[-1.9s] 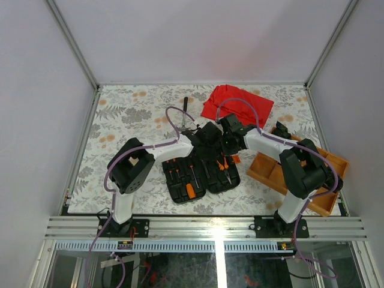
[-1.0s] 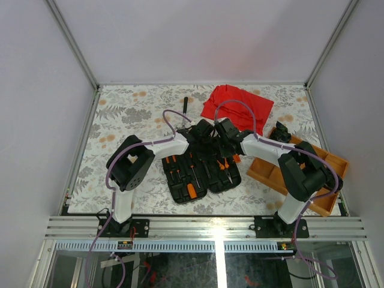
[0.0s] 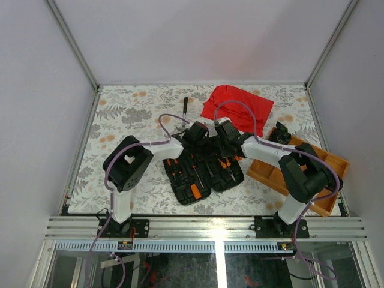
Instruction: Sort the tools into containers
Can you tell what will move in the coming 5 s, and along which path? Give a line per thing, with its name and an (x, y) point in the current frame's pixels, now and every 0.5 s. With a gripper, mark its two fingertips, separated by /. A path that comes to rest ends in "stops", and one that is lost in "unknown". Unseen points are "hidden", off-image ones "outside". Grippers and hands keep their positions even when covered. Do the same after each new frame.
black-handled claw hammer: (184, 115) (184, 115) (184, 115) (184, 115) (184, 115) (184, 115) (184, 115) (180, 115) (177, 116) (188, 137) (203, 155)
black tool case with orange latch: (203, 171) (200, 172) (197, 173) stops
robot's left gripper: (214, 160)/(214, 160) (207, 164)/(210, 163) (183, 143)/(191, 141) (172, 127)/(183, 124) (178, 113)/(189, 111) (176, 113)/(186, 112) (178, 116)/(184, 116) (178, 120)/(179, 120) (173, 111)/(174, 111) (186, 141)/(186, 141) (206, 162)/(207, 162)
robot's right gripper: (225, 156)/(225, 156) (215, 164)/(219, 163) (230, 163)/(236, 161) (228, 180)/(235, 178) (230, 169)/(237, 167) (232, 171)/(240, 170) (233, 173)/(239, 171) (232, 171)/(238, 170) (230, 161)/(238, 160) (223, 149)/(231, 150) (212, 149)/(218, 151)

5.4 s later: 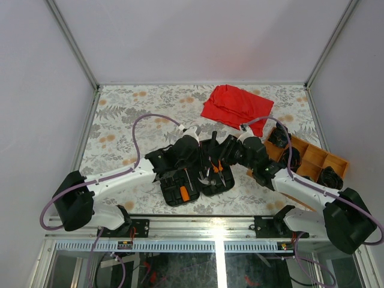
black-handled claw hammer: (209, 158) (212, 160) (223, 158) (223, 161) (222, 162) (210, 161) (201, 163) (203, 164) stops
robot's left gripper: (210, 164)/(211, 164) (204, 163)/(211, 162) (167, 160)/(176, 156) (150, 174)/(159, 170) (157, 170)/(158, 170) (152, 165)/(154, 163) (150, 163)/(157, 159) (144, 142)/(154, 135) (126, 104)/(140, 94) (127, 99)/(138, 88) (126, 102)/(136, 90)
robot's right gripper: (208, 151)/(213, 153) (211, 154)/(212, 155) (221, 151)/(223, 151) (220, 154)/(222, 154) (221, 155)/(222, 155) (204, 156)/(206, 156) (194, 158)/(195, 158) (194, 160)/(195, 159) (198, 160)/(199, 158) (202, 161)/(206, 160) (208, 161)/(210, 160)

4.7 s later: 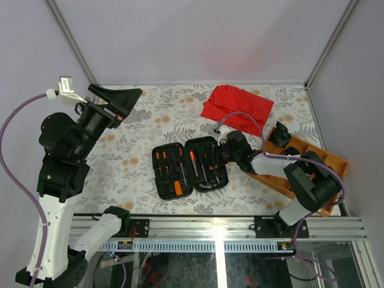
robot's left gripper: (128, 100)/(139, 88) (125, 101)/(136, 90) (123, 102)/(132, 91) (120, 103)/(130, 92) (120, 102)/(130, 92) (120, 102)/(130, 92) (128, 113)/(141, 102) (134, 139)/(151, 128) (136, 157)/(153, 146) (140, 175)/(157, 163) (147, 179)/(159, 169)
robot's right gripper: (204, 161)/(208, 159) (206, 162)/(208, 161) (203, 166)/(204, 166) (203, 168)/(204, 168) (202, 166)/(202, 166) (202, 166)/(203, 166) (202, 170)/(203, 170) (197, 170)/(199, 169) (198, 155)/(204, 152) (226, 160)/(233, 159) (224, 162)/(230, 162)

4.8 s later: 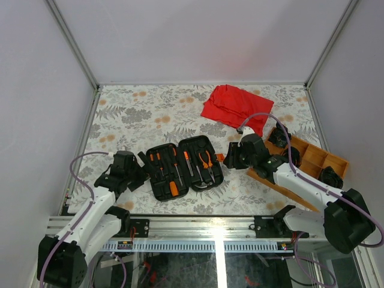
black tool case with orange latch: (185, 168) (185, 168) (186, 167) (188, 167) (188, 166) (188, 161) (191, 158) (194, 157) (197, 157) (198, 157) (200, 158)
robot's left gripper: (144, 181)/(158, 169) (150, 175)/(159, 168) (153, 174)/(158, 170) (155, 172)/(160, 168) (155, 170)/(160, 166) (156, 156)/(163, 152) (165, 148)/(172, 145) (173, 146)/(180, 144) (180, 145)/(187, 143) (186, 145)/(192, 143) (193, 145)/(200, 143)
robot's right gripper: (224, 162)/(231, 161) (223, 163)/(229, 163) (223, 165)/(229, 165) (228, 168)/(232, 168) (224, 172)/(228, 171) (221, 172)/(224, 172) (219, 172)/(222, 172) (220, 167)/(225, 167) (223, 160)/(229, 160) (227, 165)/(233, 165) (233, 164)/(240, 165)

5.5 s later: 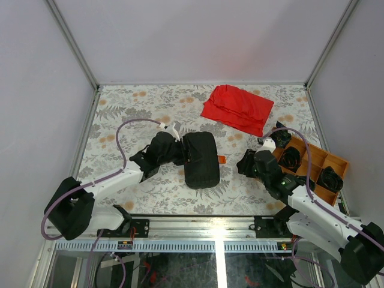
robot's left gripper: (194, 157)/(203, 155) (190, 156)/(202, 154) (182, 163)/(197, 160) (185, 161)/(199, 158) (186, 159)/(199, 157) (180, 159)/(195, 156) (176, 160)/(192, 157) stops
robot's right gripper: (238, 164)/(245, 165) (237, 165)/(246, 166) (235, 165)/(244, 167) (228, 168)/(240, 169) (226, 161)/(234, 162) (216, 166)/(222, 166) (216, 165)/(226, 165) (220, 161)/(229, 162) (219, 162)/(225, 163) (215, 161)/(220, 163) (216, 162)/(220, 164)

